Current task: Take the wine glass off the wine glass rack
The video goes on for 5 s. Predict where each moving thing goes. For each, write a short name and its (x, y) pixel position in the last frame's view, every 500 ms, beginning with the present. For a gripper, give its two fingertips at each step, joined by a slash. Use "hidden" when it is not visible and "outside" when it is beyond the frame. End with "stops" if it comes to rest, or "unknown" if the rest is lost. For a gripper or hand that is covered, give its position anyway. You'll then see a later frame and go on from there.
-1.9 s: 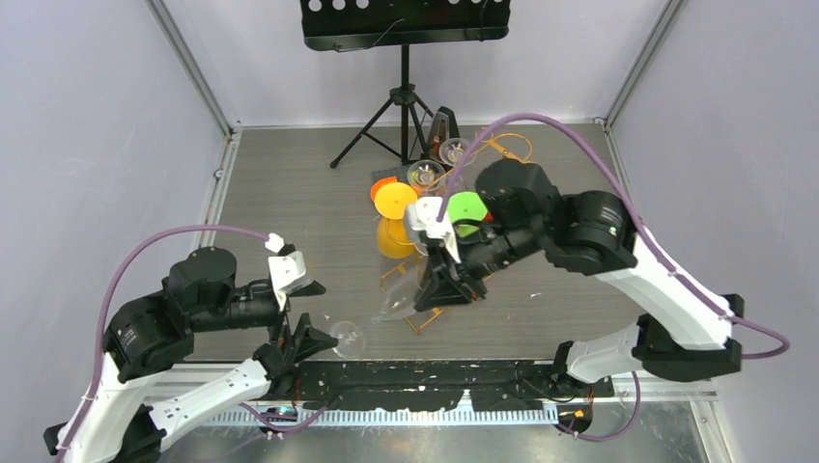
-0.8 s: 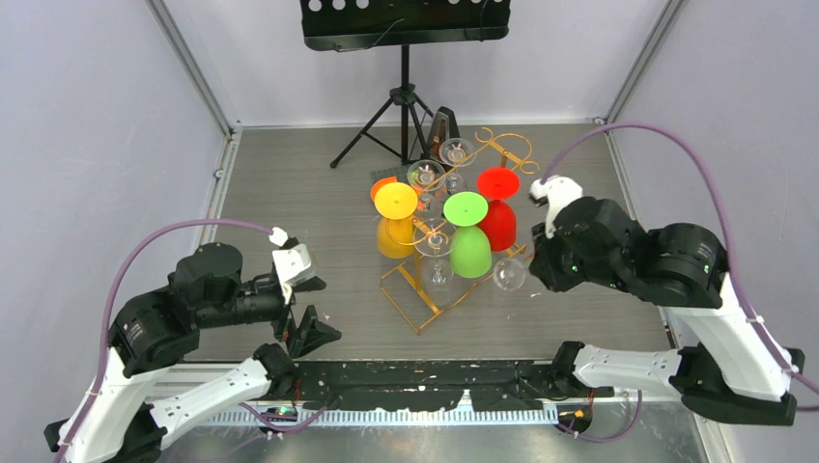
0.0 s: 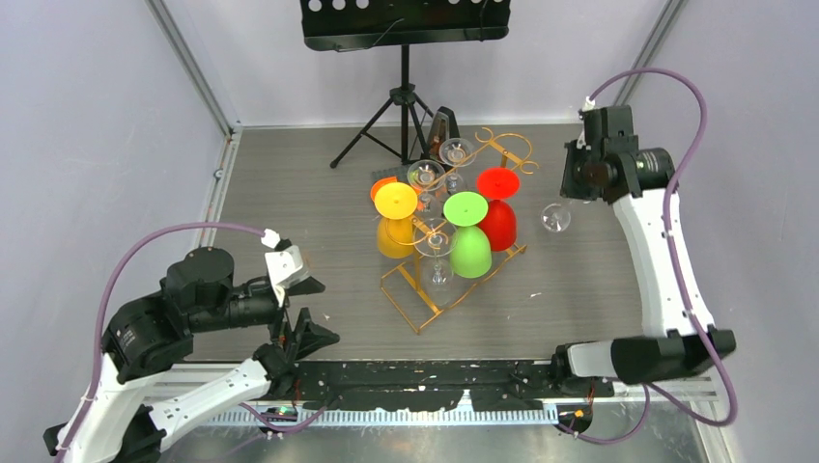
clear champagne flute: (576, 189) (572, 169) (569, 159) (567, 169) stops
robot's left gripper: (326, 291)/(341, 336) (326, 293)/(341, 337) (327, 293)/(343, 337) (331, 292)/(346, 335) (331, 292)/(348, 334) (333, 289)/(350, 330) (331, 279)/(353, 317) (327, 268)/(354, 301) stops
robot's right gripper: (566, 192)/(570, 192) (570, 160)/(573, 161) (569, 146)/(572, 147) (570, 154)/(573, 155) (564, 146)/(582, 152) (578, 108)/(601, 118) (583, 103)/(609, 116) (546, 124)/(571, 130) (519, 131)/(537, 133) (521, 138)/(536, 139) (518, 146)/(522, 146)

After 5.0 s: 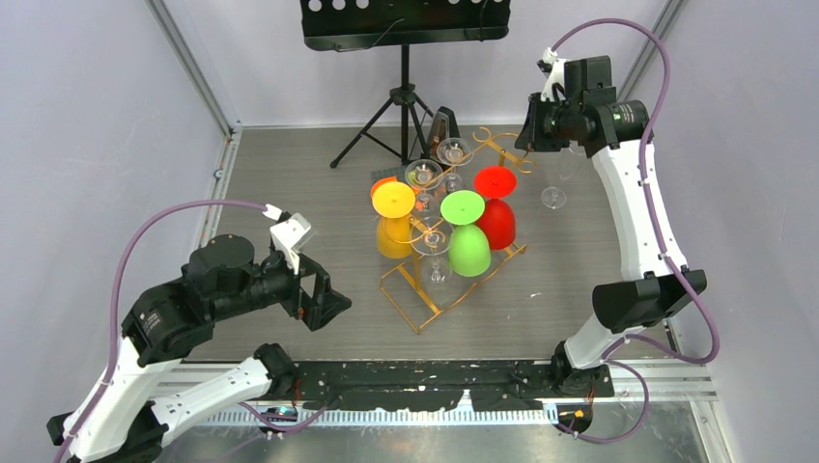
gold wire glass rack: (452, 229) (444, 228) (437, 228) (432, 237) (429, 243) (426, 248) (422, 249) (415, 244) (412, 239) stops
red wine glass: (495, 208) (485, 206) (476, 205) (475, 216) (472, 222) (467, 225) (462, 224) (452, 212) (446, 203) (445, 198) (440, 196)
yellow wine glass: (394, 221) (385, 224) (379, 230) (377, 243) (373, 252) (369, 261) stops
green wine glass: (466, 234) (458, 233) (453, 233) (452, 246) (450, 253) (447, 259) (444, 258) (440, 247) (439, 237) (440, 233) (435, 231)
robot's left gripper: (323, 270)/(353, 300) (323, 270)/(353, 300) (321, 271)/(351, 302) (319, 274)/(349, 304) (319, 275)/(348, 305) (308, 274)/(339, 303) (279, 266)/(316, 291) (258, 265)/(299, 287) stops
robot's right gripper: (518, 146)/(521, 146) (506, 142)/(508, 141) (489, 137)/(491, 137) (485, 145)/(487, 144) (495, 159)/(497, 158) (489, 159)/(490, 158) (466, 156)/(468, 155) (445, 145)/(446, 144) (434, 136)/(436, 135) (431, 130)/(432, 128) (419, 123)/(427, 114)

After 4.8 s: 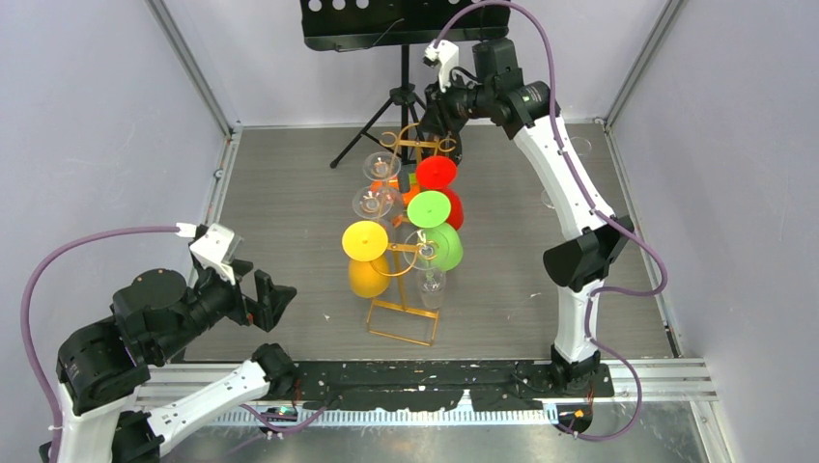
robot's left gripper: (256, 266)/(297, 287) (256, 265)/(298, 286) (261, 248)/(303, 269) (276, 241)/(312, 259) (296, 240)/(329, 248) (292, 248)/(320, 247) (284, 248)/(312, 247) (276, 252)/(303, 251) (269, 254)/(295, 253) stops
robot's right gripper: (421, 126)/(427, 120) (433, 104)/(454, 85) (467, 91)/(504, 72) (477, 139)/(511, 135) (463, 159)/(485, 164) (451, 158)/(466, 165) (447, 166)/(460, 173) (443, 170)/(450, 174) (445, 172)/(446, 172) (447, 170)/(448, 171) (451, 168)/(451, 169)

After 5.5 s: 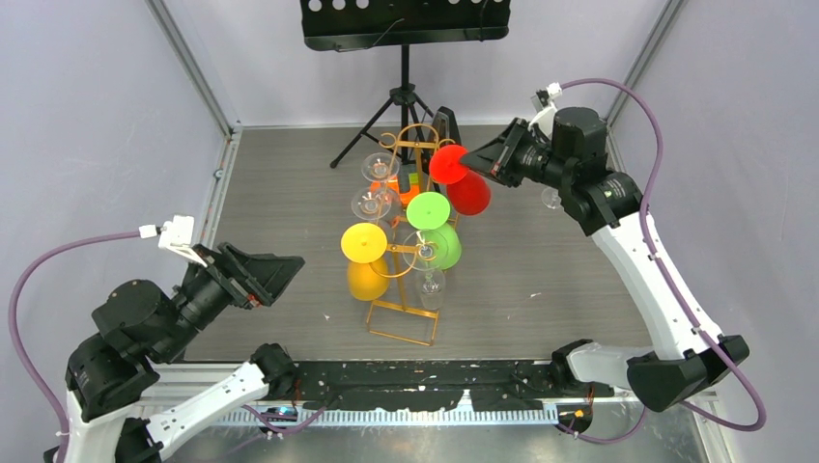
red wine glass: (461, 180) (484, 183) (502, 181) (481, 165) (430, 166) (388, 166) (368, 167) (360, 170) (358, 174) (362, 180) (358, 207)
robot's left gripper: (277, 255)/(304, 255) (296, 247)/(325, 249) (311, 221)/(338, 226) (329, 201)/(355, 208) (339, 196)/(361, 202) (356, 208)/(374, 215) (360, 208)/(378, 215) (368, 207)/(382, 212) (378, 213)/(379, 213) (376, 217)/(377, 218) (368, 245)/(369, 245)
robot's right gripper: (464, 161)/(464, 161) (487, 178)/(488, 178) (503, 184)/(504, 184) (480, 194)/(481, 193) (440, 219)/(440, 218) (401, 223)/(401, 221) (384, 236)/(384, 234) (379, 240)/(379, 238) (371, 242)/(371, 240) (388, 260)/(394, 219) (412, 230)/(429, 184)

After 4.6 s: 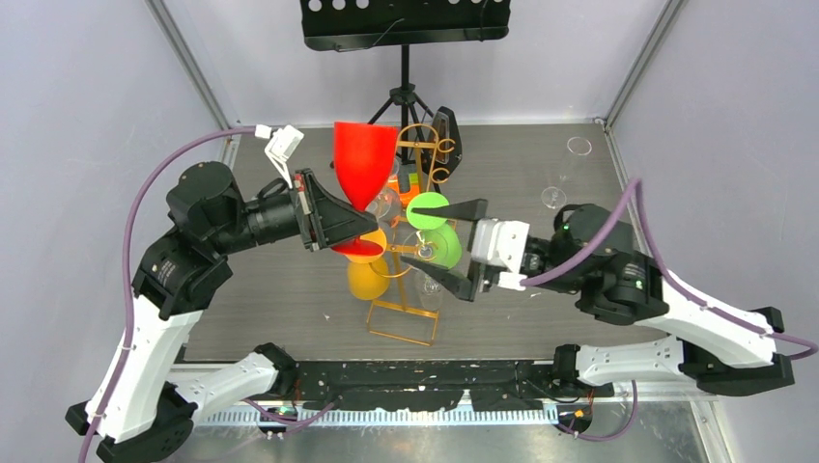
red wine glass: (363, 182) (356, 216) (349, 251) (346, 269) (346, 273) (347, 278) (347, 280) (395, 292) (464, 298) (524, 285) (556, 243)
robot's left gripper: (375, 221)/(376, 222) (363, 253)/(364, 254) (343, 285)/(344, 287) (342, 306)/(342, 308) (342, 307)/(343, 308) (342, 307)/(343, 308) (339, 295)/(345, 321) (335, 279)/(349, 321) (330, 272)/(347, 315) (325, 271)/(344, 312) (322, 265)/(345, 303)
robot's right gripper: (401, 255)/(411, 210) (408, 232)/(425, 186) (412, 256)/(419, 208) (397, 285)/(393, 240) (384, 301)/(375, 263) (367, 291)/(365, 285) (365, 289)/(365, 288) (414, 301)/(414, 300) (482, 314)/(482, 313) (524, 297)/(524, 296) (537, 242)/(538, 241)

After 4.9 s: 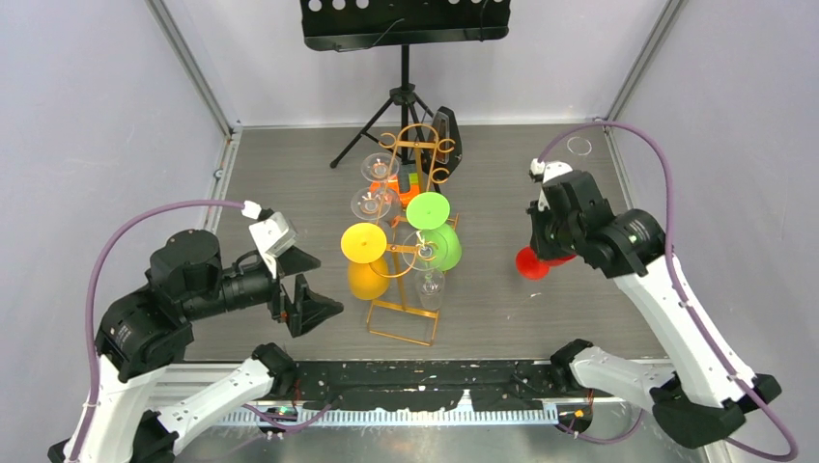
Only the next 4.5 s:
red wine glass: (554, 246) (567, 223) (579, 213) (585, 206) stops
robot's left gripper: (322, 265)/(345, 304) (323, 268)/(347, 303) (325, 266)/(351, 299) (328, 262)/(356, 293) (327, 261)/(355, 291) (327, 256)/(356, 286) (320, 245)/(351, 274) (323, 204)/(359, 222) (341, 170)/(375, 170) (348, 162)/(374, 150)
robot's right gripper: (535, 245)/(536, 245) (554, 212)/(555, 212) (571, 204)/(572, 204) (576, 187)/(577, 187) (576, 189)/(578, 189) (575, 174)/(591, 178) (578, 148)/(599, 156) (561, 140)/(584, 147) (542, 162)/(567, 164) (533, 178)/(558, 176)

